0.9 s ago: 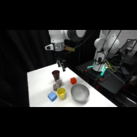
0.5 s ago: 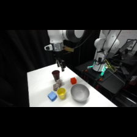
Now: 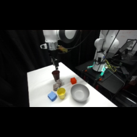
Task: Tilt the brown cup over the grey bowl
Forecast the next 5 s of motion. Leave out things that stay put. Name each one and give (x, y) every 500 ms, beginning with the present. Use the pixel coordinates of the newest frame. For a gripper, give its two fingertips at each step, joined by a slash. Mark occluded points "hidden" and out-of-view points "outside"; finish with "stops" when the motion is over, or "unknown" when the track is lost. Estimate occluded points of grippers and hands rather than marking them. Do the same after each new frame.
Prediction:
brown cup: (56, 76) (56, 76) (56, 76) (56, 76) (53, 71) (53, 66) (61, 71) (77, 80) (87, 79) (93, 80) (85, 82)
gripper: (54, 65)/(57, 69) (54, 70)/(55, 74) (56, 73)/(57, 78) (57, 75)/(57, 77) (53, 71)/(53, 72) (52, 64)/(52, 64) (61, 70)/(61, 70) (78, 77)/(79, 77) (87, 74)/(88, 74) (91, 74)/(92, 74) (85, 79)/(86, 79)

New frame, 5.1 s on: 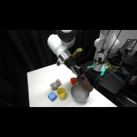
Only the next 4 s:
brown cup: (84, 83) (73, 77) (59, 68) (50, 64) (51, 69) (53, 74) (54, 75) stops
gripper: (84, 79)/(84, 79) (74, 75)/(74, 75) (59, 66)/(59, 66) (49, 63)/(49, 63) (50, 69)/(50, 69) (52, 73)/(52, 74) (53, 75)/(53, 75) (54, 73)/(53, 77) (52, 67)/(50, 72)

